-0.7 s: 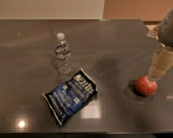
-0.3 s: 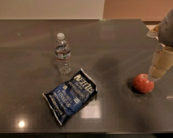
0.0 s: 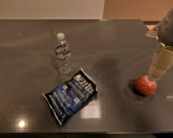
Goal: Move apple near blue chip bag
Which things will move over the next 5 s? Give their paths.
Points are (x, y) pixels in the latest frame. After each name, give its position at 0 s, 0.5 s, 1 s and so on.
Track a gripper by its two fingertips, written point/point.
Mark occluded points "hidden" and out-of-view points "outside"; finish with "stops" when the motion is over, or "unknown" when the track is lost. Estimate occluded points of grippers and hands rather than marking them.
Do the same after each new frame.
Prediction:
red apple: (146, 85) (144, 84) (145, 85) (144, 84) (145, 85) (145, 86) (144, 84) (134, 80) (124, 77) (117, 78) (111, 80)
robot gripper: (147, 35)/(151, 80) (144, 44)/(153, 88) (140, 55)/(152, 97) (140, 61)/(150, 100) (141, 67)/(149, 102) (141, 72)/(148, 100) (139, 75)/(144, 94) (129, 72)/(134, 90) (119, 69)/(123, 86) (112, 71)/(116, 88) (106, 72)/(112, 89)

